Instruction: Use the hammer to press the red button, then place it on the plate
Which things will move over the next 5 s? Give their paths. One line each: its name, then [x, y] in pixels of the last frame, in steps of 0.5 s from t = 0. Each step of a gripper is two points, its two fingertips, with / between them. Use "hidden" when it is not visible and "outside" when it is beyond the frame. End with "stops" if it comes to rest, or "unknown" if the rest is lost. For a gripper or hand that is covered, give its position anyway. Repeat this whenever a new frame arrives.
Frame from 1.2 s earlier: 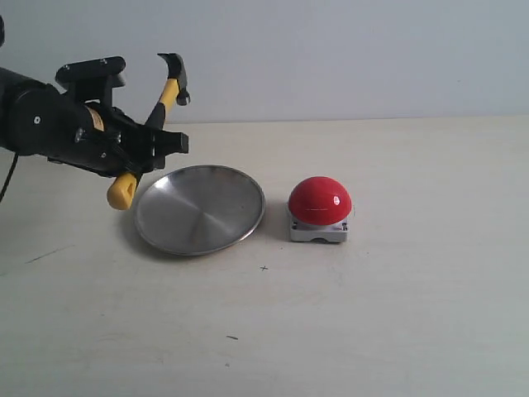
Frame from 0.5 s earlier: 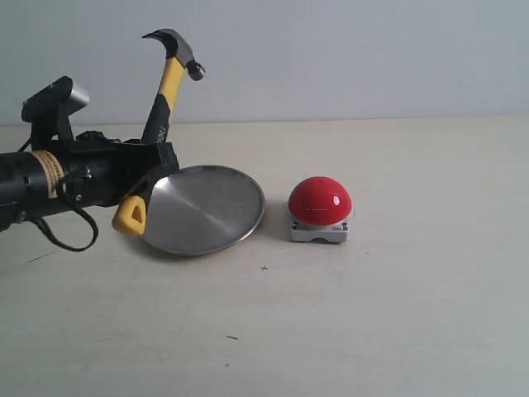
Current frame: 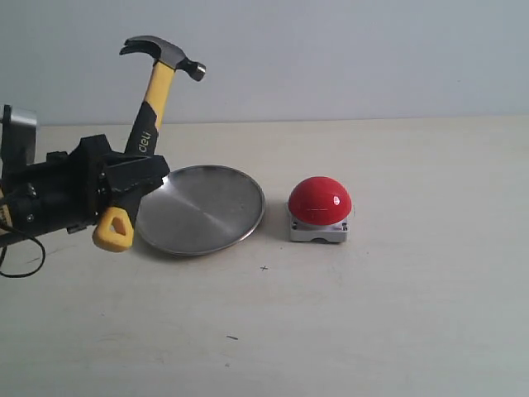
yellow and black hammer: [149, 134] [149, 203] [188, 184] [193, 179] [197, 174] [189, 175] [184, 187] [185, 194] [187, 200] [190, 206] [194, 211]
robot's left gripper: [162, 174]/[169, 162] [170, 229]/[175, 214] [207, 209]/[212, 196] [212, 207]/[215, 193] [211, 202]/[218, 188] [191, 209]/[201, 197] [196, 218]/[207, 206] [198, 225]/[209, 213] [200, 232]/[215, 217] [193, 245]/[216, 226] [177, 245]/[207, 221]

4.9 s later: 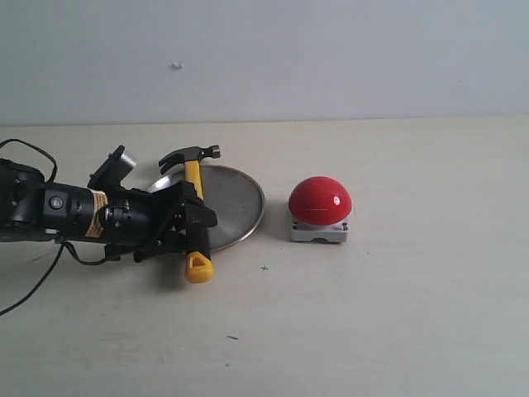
robot's left gripper: [187, 246]/[217, 222] [129, 173]/[130, 173] [30, 173]/[30, 173] outside outside outside stops

